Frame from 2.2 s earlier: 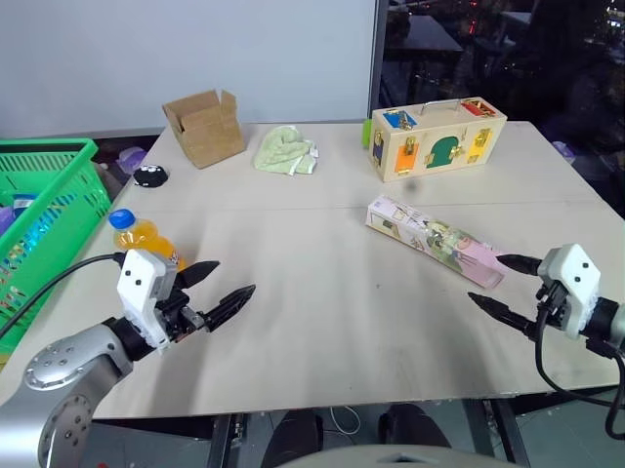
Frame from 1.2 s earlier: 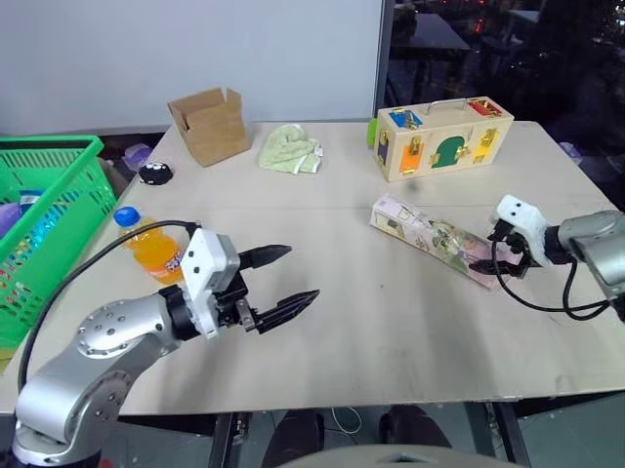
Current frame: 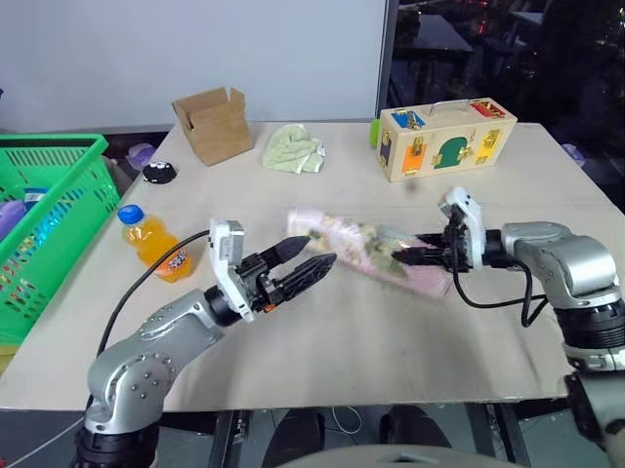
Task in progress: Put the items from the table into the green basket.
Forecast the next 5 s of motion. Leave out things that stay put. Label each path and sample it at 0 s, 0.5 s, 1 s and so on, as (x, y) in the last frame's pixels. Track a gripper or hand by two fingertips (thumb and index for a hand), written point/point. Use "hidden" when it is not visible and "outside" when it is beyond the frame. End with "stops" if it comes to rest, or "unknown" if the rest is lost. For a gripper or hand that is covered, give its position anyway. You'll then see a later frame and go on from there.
pink toy box: (369, 252) (352, 312) (345, 328) (344, 331) (348, 324) (342, 300) (332, 275) (322, 260) (287, 244) (180, 190) (83, 148)
orange soda bottle: (156, 245) (156, 245) (159, 243) (166, 240) (163, 241) (161, 241) (160, 242) (156, 244) (151, 247) (160, 242) (188, 228)
left gripper: (311, 238)/(337, 255) (284, 268)/(308, 285) (263, 289)/(288, 308) (250, 297)/(277, 318) (247, 296)/(274, 315) (267, 283)/(292, 295) (292, 268)/(314, 270) (303, 258)/(328, 249) (274, 245)/(305, 229) (152, 192)/(187, 171) (24, 137)/(63, 110)
right gripper: (413, 236)/(392, 255) (388, 259)/(385, 291) (390, 285)/(390, 332) (388, 312)/(391, 366) (392, 313)/(385, 347) (388, 300)/(373, 325) (381, 285)/(360, 306) (369, 272)/(349, 300) (359, 252)/(344, 293) (335, 212)/(324, 262) (291, 180)/(280, 243)

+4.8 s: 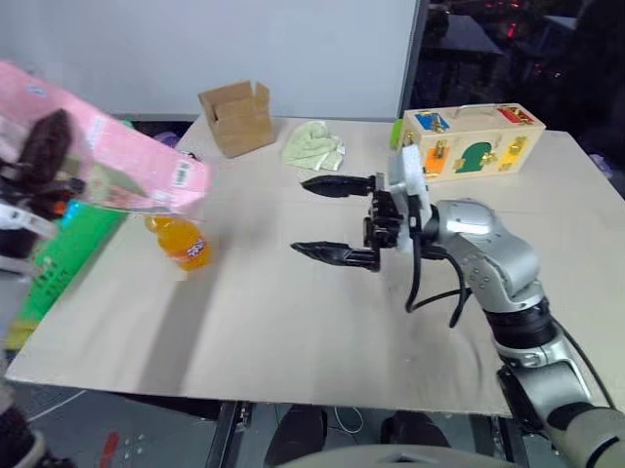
pink toy box: (83, 148) hidden hidden hidden (4, 218) (3, 228) (2, 234) hidden hidden hidden hidden
orange soda bottle: (177, 235) (206, 219) (205, 217) (196, 220) (186, 224) (176, 228) (169, 232) (163, 235) (157, 238) (153, 242) hidden
left gripper: (24, 137)/(63, 110) outside outside outside outside outside (123, 224)/(167, 233) (128, 226)/(171, 231) (134, 227)/(176, 229) (137, 231)/(179, 228) outside
right gripper: (300, 184)/(290, 246) (279, 175)/(265, 238) (282, 170)/(267, 233) (290, 173)/(275, 235) (298, 176)/(283, 237) (304, 180)/(289, 240) (313, 185)/(300, 245) (322, 191)/(308, 249) (330, 197)/(316, 254) (327, 198)/(314, 257) (297, 193)/(286, 255)
hand on the right: outside (70, 53)/(76, 69) (62, 54)/(68, 71) (46, 59)/(52, 76) (30, 64)/(36, 82) (16, 72)/(22, 88) (6, 78)/(13, 94) outside outside outside outside

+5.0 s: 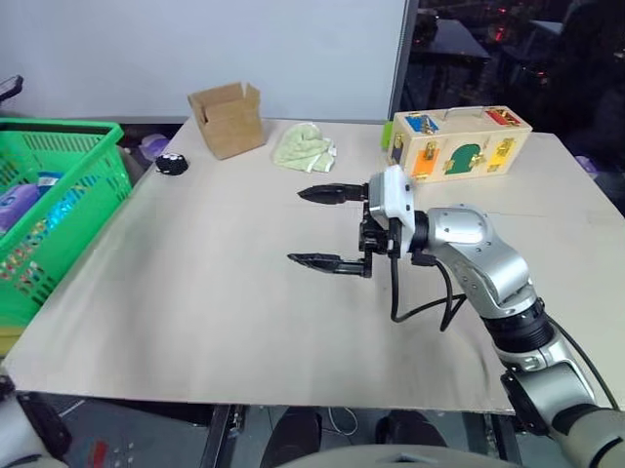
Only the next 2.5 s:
pink toy box: hidden (3, 220) (4, 217) (6, 214) (5, 212) (3, 205)
right gripper: (297, 193)/(286, 255) (290, 190)/(280, 254) (278, 181)/(267, 246) (290, 155)/(266, 207) (294, 153)/(269, 205) (304, 157)/(278, 206)
hand on the right: outside (34, 66)/(42, 86) (35, 70)/(45, 87) (23, 69)/(31, 87) (16, 73)/(23, 90) outside

